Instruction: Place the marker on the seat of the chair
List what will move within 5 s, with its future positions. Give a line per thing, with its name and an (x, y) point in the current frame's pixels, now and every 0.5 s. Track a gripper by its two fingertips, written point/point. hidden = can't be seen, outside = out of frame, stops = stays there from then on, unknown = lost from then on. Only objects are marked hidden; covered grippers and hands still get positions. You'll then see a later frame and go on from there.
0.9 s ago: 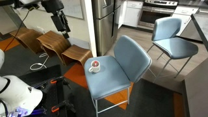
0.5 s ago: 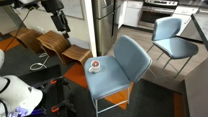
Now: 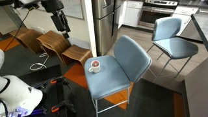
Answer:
gripper: (68, 37)/(69, 31) (83, 39)/(81, 34) (98, 47)/(92, 42) (103, 53)/(97, 49) (100, 59)/(94, 55) (97, 60)/(91, 57) (99, 62)/(94, 60) (98, 62)/(93, 60) (98, 63)/(94, 62) (98, 64)/(94, 63) (97, 65)/(95, 64)

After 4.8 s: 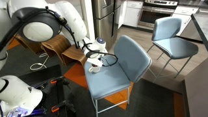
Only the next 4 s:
pink marker: (96, 65) (95, 65) (95, 64) (96, 63) (100, 68) (102, 73) (101, 76) (102, 75) (102, 74)
gripper: (97, 65)/(95, 64) (97, 64)/(95, 64) (96, 61)/(95, 61) (99, 59)/(98, 58) (104, 66)/(103, 65) (106, 72)/(105, 71) (104, 75)/(104, 74) (105, 77)/(105, 75) (113, 75)/(111, 69)

